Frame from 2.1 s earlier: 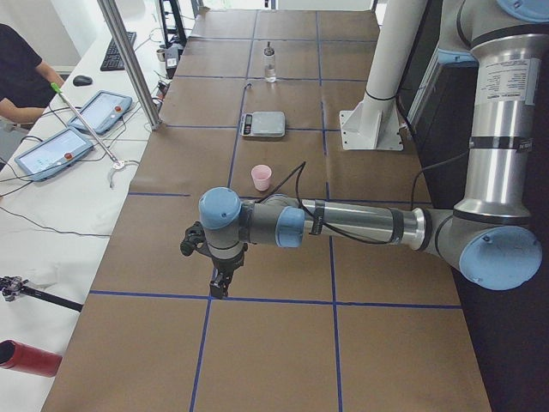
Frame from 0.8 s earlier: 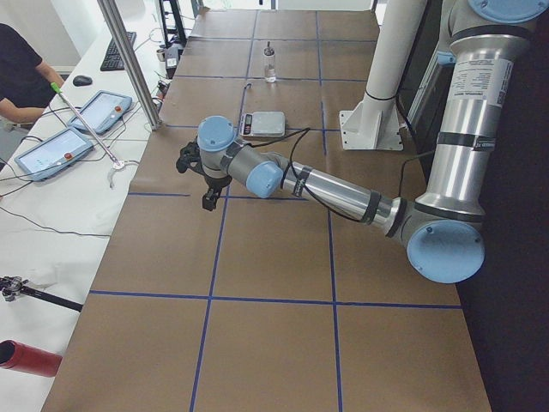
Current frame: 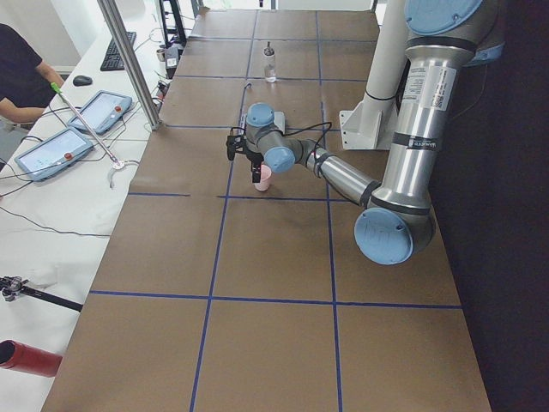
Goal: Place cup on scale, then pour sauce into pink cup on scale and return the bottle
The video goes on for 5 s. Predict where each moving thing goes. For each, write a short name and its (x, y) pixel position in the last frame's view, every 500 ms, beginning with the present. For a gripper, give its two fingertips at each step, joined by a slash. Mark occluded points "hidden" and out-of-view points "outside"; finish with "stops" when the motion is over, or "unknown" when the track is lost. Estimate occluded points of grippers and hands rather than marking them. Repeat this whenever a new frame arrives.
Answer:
pink cup: (262, 178) (262, 178) (262, 178) (261, 177) (257, 164) (248, 127) (257, 112) (262, 112) stops
robot's left gripper: (255, 182)/(255, 162) (257, 190)/(256, 171) (261, 192)/(261, 174) (262, 190)/(262, 182) (261, 174)/(261, 173) (251, 134)/(251, 133) (262, 116)/(262, 116) (268, 116)/(267, 115) (268, 120)/(268, 119) (268, 111)/(265, 101) (255, 99)/(250, 81)

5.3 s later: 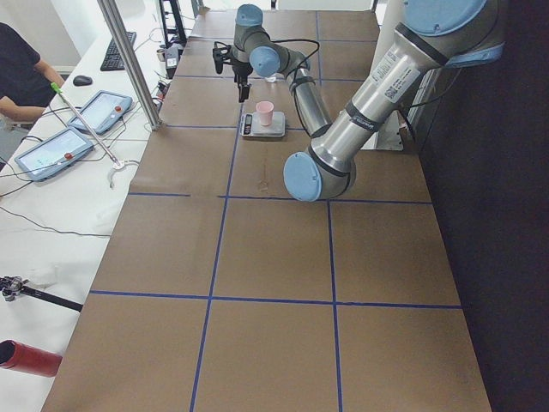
clear glass sauce bottle: (269, 64) hidden hidden (269, 64) (269, 64) (269, 64) (269, 64) (267, 64) (264, 63) (260, 63) (259, 68)
robot's left gripper: (241, 102)/(238, 84) (230, 108)/(227, 89) (229, 114)/(227, 95) (227, 137)/(229, 119) (217, 167)/(226, 150) (212, 175)/(223, 159) (211, 180)/(222, 164) (211, 180)/(222, 164) (209, 182)/(221, 165) (201, 202)/(215, 185) (193, 220)/(211, 202)
robot's right gripper: (274, 7)/(276, 2) (285, 34)/(288, 28) (287, 51)/(289, 43) (281, 60)/(283, 50) (278, 66)/(279, 55) (276, 70)/(277, 59) (268, 71)/(270, 59) (264, 70)/(265, 61) (261, 67)/(260, 57) (257, 70)/(254, 59) (257, 76)/(254, 62)

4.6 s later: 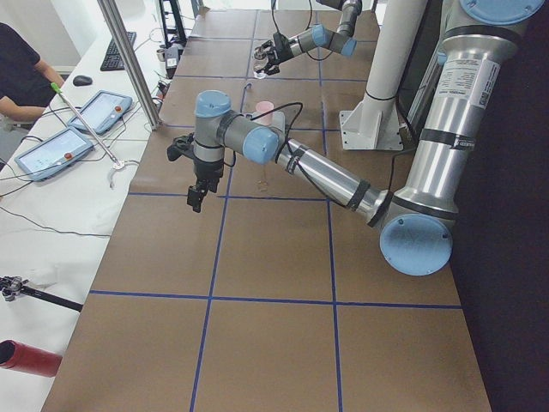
clear glass sauce bottle: (259, 63) (259, 69) (258, 76) (258, 80) (257, 80) (258, 80) (258, 79) (258, 78) (260, 75) (261, 73) (262, 70)
robot's left gripper: (198, 209)/(213, 192) (193, 223)/(211, 205) (192, 231)/(210, 213) (191, 233)/(210, 215) (191, 233)/(210, 215) (191, 232)/(210, 215) (190, 231)/(209, 213) (189, 230)/(208, 212) (189, 228)/(208, 211) (188, 225)/(207, 208) (188, 223)/(207, 206)
robot's right gripper: (257, 71)/(254, 59) (256, 77)/(253, 63) (255, 77)/(252, 65) (254, 79)/(250, 69) (253, 75)/(249, 66) (252, 71)/(249, 65) (252, 74)/(250, 65) (253, 80)/(251, 68) (254, 87)/(253, 73) (256, 86)/(255, 74) (258, 74)/(259, 66)

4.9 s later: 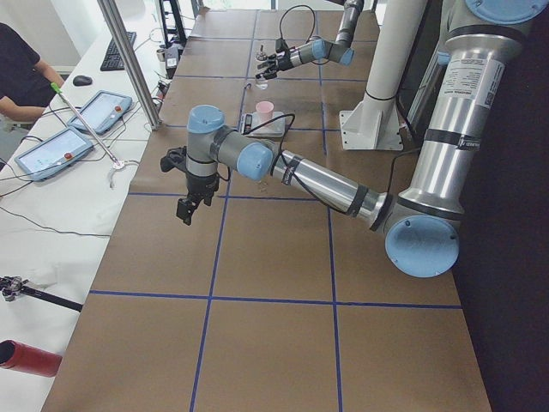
robot's right gripper: (257, 76)/(258, 67) (258, 67)/(260, 59) (260, 66)/(262, 58) (261, 68)/(264, 61) (262, 70)/(264, 62) (263, 71)/(266, 60) (272, 71)/(274, 61) (286, 67)/(287, 58) (297, 51)/(300, 42) (286, 26)/(289, 16) (265, 9)/outside

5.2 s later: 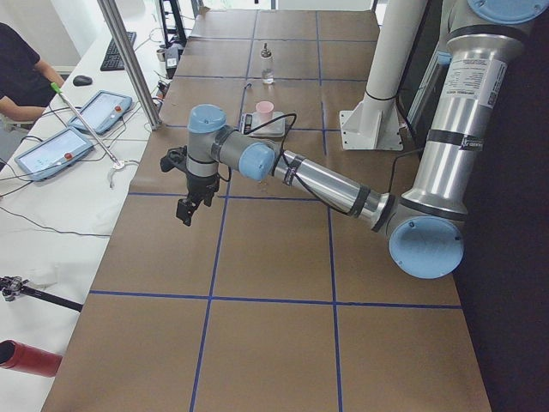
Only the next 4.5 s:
robot's left gripper: (187, 224)/(207, 207) (185, 245)/(206, 225) (219, 283)/(235, 256) (221, 290)/(236, 262) (229, 295)/(244, 267) (231, 297)/(245, 270) (232, 297)/(244, 269) (232, 293)/(239, 264) stops
robot's right gripper: (257, 3)/outside (255, 4)/outside (260, 6)/outside (262, 8)/(261, 2) stops

